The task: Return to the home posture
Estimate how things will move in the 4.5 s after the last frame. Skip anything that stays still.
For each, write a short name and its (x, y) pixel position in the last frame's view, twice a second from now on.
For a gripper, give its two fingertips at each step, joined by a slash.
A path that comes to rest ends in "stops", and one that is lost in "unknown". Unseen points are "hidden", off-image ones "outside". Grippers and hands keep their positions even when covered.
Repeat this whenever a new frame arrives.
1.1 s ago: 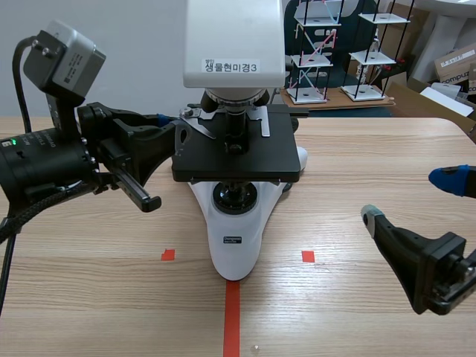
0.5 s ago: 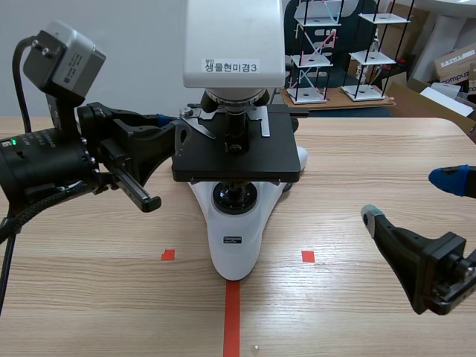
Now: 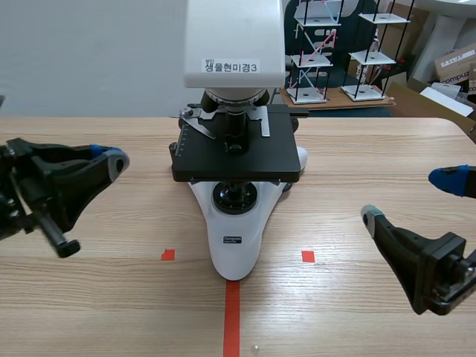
left gripper: (125, 156)/(117, 152) (36, 231)/(0, 202) (22, 265)/(0, 217) (25, 267)/(0, 218) (38, 274)/(0, 228) (54, 260)/(0, 220) (60, 254)/(0, 217) stops

